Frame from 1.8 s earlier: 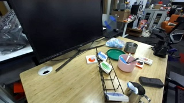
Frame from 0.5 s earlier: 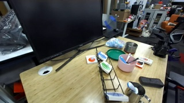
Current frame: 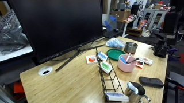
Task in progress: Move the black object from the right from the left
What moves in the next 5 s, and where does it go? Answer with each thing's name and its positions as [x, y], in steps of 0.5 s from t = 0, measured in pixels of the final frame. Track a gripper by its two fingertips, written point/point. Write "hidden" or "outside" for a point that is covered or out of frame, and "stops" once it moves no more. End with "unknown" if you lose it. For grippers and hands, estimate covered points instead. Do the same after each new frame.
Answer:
gripper: outside/[171, 44] outside/[175, 58] outside/[175, 61] outside/[164, 63] [183, 72]/[160, 70] [181, 72]/[158, 68] [168, 73]/[149, 68] [152, 72]/[142, 65] [152, 73]/[142, 66] [152, 76]/[142, 68] [153, 82]/[143, 74]

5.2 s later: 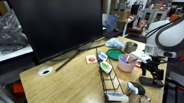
black rectangular case: [151, 82] [151, 82] [151, 81] [149, 79] [150, 78] [157, 73] [153, 57] [136, 47] [131, 46] [124, 43] [110, 44]
gripper: [154, 83]/[144, 75] [153, 86]/[143, 77] [149, 83]/[142, 75] [146, 81]/[142, 76] [144, 80]/[140, 75] [158, 76]/[151, 71] [154, 60]/[145, 56] [137, 49]/[129, 46] [131, 48]/[124, 46] [129, 46]/[121, 44] [111, 44]/[103, 41]

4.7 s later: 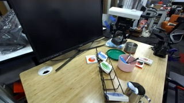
black rectangular case: [119, 41] [103, 47] [95, 50] [93, 50] [88, 56] [83, 64] [85, 69] [86, 73] [85, 76] stops
gripper: [121, 43]/[113, 41] [103, 47]/[94, 44] [98, 53]/[89, 50] [98, 53]/[89, 51] [91, 59]/[81, 57] [86, 67]/[77, 67] [87, 72]/[79, 72] [90, 73]/[81, 73] [92, 71]/[78, 72] [87, 61]/[72, 61] [89, 58]/[73, 57]

